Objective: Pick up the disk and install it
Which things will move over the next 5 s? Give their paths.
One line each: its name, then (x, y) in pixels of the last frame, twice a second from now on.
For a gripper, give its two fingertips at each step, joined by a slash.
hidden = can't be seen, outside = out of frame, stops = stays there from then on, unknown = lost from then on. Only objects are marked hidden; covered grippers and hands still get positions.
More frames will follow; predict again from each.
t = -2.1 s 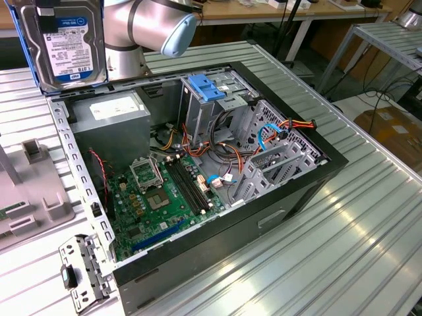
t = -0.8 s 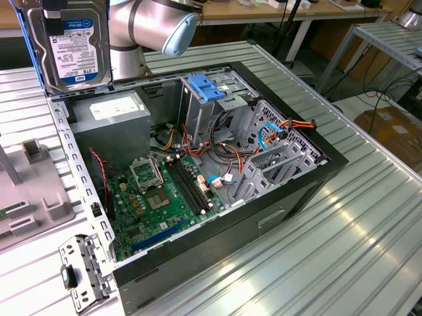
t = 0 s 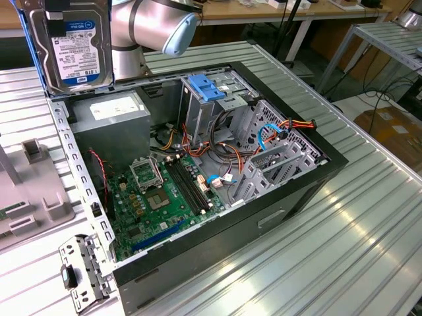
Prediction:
hard disk in blue caddy: (71, 43) (73, 44) (74, 45) (76, 46) (77, 47) (79, 49) (80, 50) (82, 51) (83, 52) (85, 53) (88, 55)
gripper: (51, 26)/(57, 37) (53, 27)/(59, 38) (54, 28)/(60, 39) (56, 29)/(62, 40) (57, 30)/(64, 41) (59, 31)/(66, 42) (61, 32)/(67, 43) (62, 33)/(69, 44) (64, 34)/(71, 45) (66, 36)/(73, 47) (68, 37)/(75, 48)

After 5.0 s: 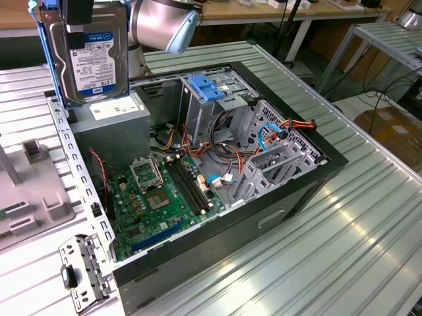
hard disk in blue caddy: (88, 55) (90, 56) (92, 57) (93, 58) (106, 59) (115, 60) (118, 60) (120, 60) (123, 60) (125, 60) (128, 60)
gripper: (68, 37)/(75, 48) (70, 39)/(77, 50) (72, 40)/(79, 51) (74, 41)/(81, 52) (79, 42)/(86, 53) (99, 43)/(107, 54) (101, 43)/(109, 54) (104, 43)/(112, 54) (107, 43)/(114, 54) (109, 43)/(117, 54) (112, 44)/(119, 54)

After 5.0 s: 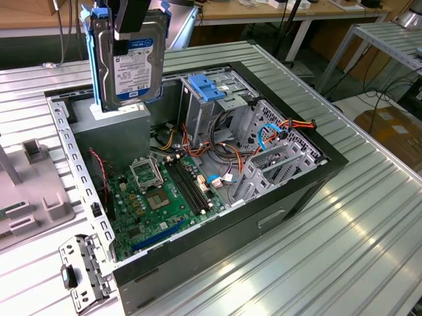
hard disk in blue caddy: (128, 60) (131, 60) (135, 60) (138, 60) (141, 60) (143, 61) (146, 61) (149, 61) (152, 61) (154, 62) (157, 63)
gripper: (112, 44)/(119, 54) (114, 44)/(122, 54) (118, 44)/(126, 55) (122, 44)/(130, 55) (125, 44)/(133, 55) (127, 44)/(136, 55) (130, 44)/(138, 55) (133, 44)/(141, 55) (136, 44)/(145, 55) (139, 45)/(148, 55) (142, 47)/(150, 57)

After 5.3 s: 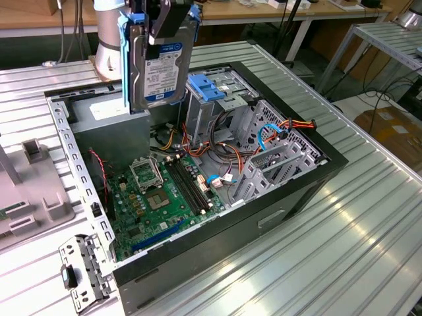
hard disk in blue caddy: (159, 63) (162, 65) (164, 66) (167, 68) (169, 69) (171, 70) (174, 71) (176, 73) (179, 74) (182, 76) (185, 77)
gripper: (143, 48)/(152, 58) (146, 50)/(155, 60) (148, 51)/(157, 62) (150, 52)/(159, 63) (153, 53)/(162, 64) (154, 54)/(163, 65) (157, 55)/(166, 66) (158, 56)/(168, 67) (162, 58)/(171, 69) (165, 59)/(175, 70) (168, 60)/(178, 72)

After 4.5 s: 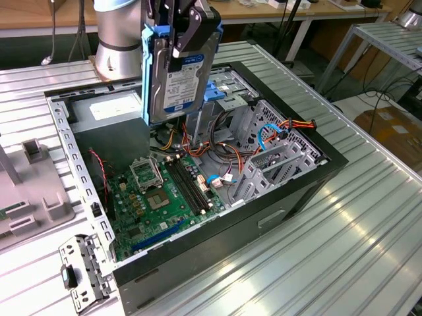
hard disk in blue caddy: (182, 76) (185, 77) (188, 79) (191, 81) (194, 83) (197, 85) (199, 87) (202, 89) (205, 91) (207, 93) (210, 95)
gripper: (165, 59)/(175, 70) (168, 60)/(178, 72) (171, 62)/(181, 73) (175, 65)/(185, 76) (177, 67)/(187, 78) (179, 68)/(189, 80) (182, 70)/(192, 82) (184, 72)/(194, 84) (186, 74)/(197, 86) (189, 76)/(200, 88) (192, 78)/(203, 91)

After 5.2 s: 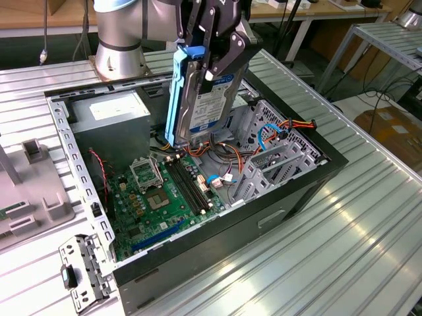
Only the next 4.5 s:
hard disk in blue caddy: (211, 96) (214, 98) (217, 101) (220, 103) (223, 106) (226, 108) (229, 111) (233, 113) (235, 115) (239, 118)
gripper: (193, 79)/(204, 92) (197, 82)/(208, 94) (199, 84)/(211, 97) (202, 86)/(214, 99) (205, 88)/(217, 101) (208, 91)/(220, 104) (211, 93)/(223, 107) (214, 96)/(226, 109) (217, 98)/(229, 112) (220, 101)/(232, 114)

